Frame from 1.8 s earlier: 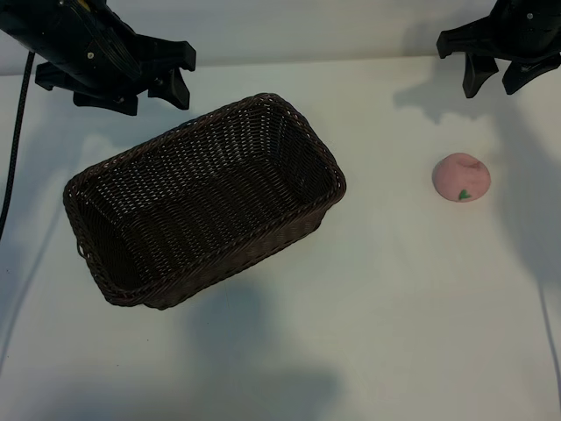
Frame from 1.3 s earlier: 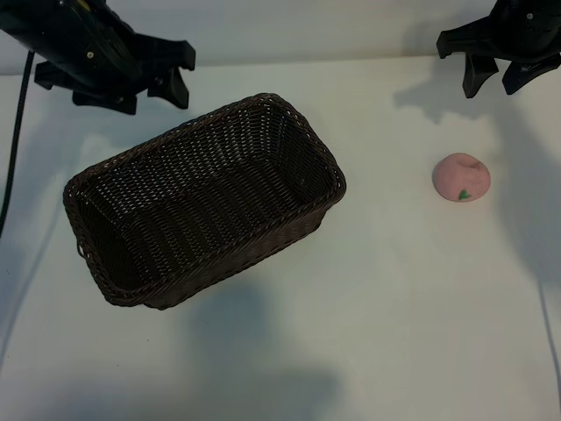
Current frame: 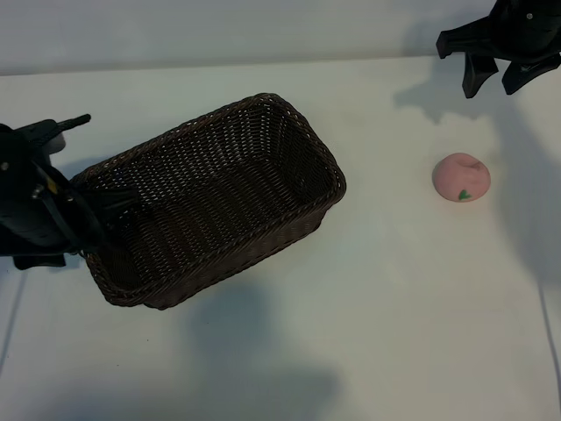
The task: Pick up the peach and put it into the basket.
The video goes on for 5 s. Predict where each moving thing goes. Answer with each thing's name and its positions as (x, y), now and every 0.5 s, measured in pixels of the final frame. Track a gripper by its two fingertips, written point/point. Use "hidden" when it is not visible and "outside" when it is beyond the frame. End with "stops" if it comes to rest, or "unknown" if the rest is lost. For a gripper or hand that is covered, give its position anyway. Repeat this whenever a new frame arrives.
dark brown wicker basket: (204, 200) (204, 200) (207, 199) (221, 199) (240, 187) (263, 153) (283, 136) (293, 143) (297, 151) stops
robot's left gripper: (67, 257)/(112, 241) (92, 260)/(133, 243) (99, 258)/(131, 244) (114, 252)/(123, 248) (133, 242)/(139, 239) (149, 175)/(155, 173) (173, 145)/(179, 144) (194, 152)/(199, 150) (192, 160)/(210, 155) (162, 140)/(206, 129) (136, 119)/(179, 110)

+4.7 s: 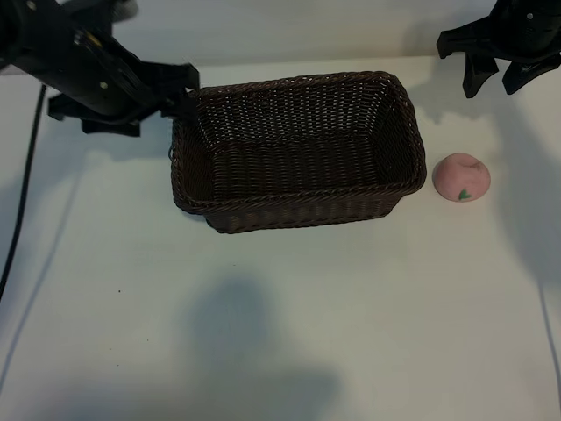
pink peach: (461, 177) (461, 177) (461, 177) (461, 178) (462, 176) (475, 149) (457, 109) (416, 125) (370, 146) (340, 163) (346, 165)
robot's left gripper: (145, 126)/(190, 116) (128, 125)/(171, 118) (106, 134)/(151, 130) (96, 118)/(142, 113) stops
robot's right gripper: (469, 91)/(505, 88) (471, 91)/(505, 88) (470, 94)/(505, 90) (465, 154)/(497, 151) (460, 180)/(479, 179) (475, 144)/(478, 144) (471, 99)/(474, 99) (366, 117)/(368, 117) (334, 157)/(336, 156) (320, 147)/(349, 138) (371, 73)/(403, 65)

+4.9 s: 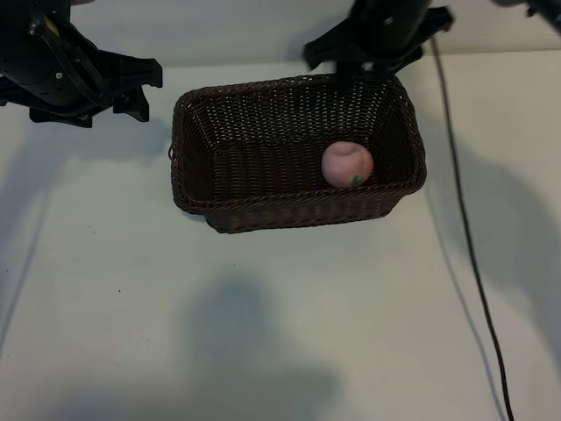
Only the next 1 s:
robot's right gripper: (341, 89)/(374, 80) (423, 52)/(456, 47) (428, 52)/(460, 45)

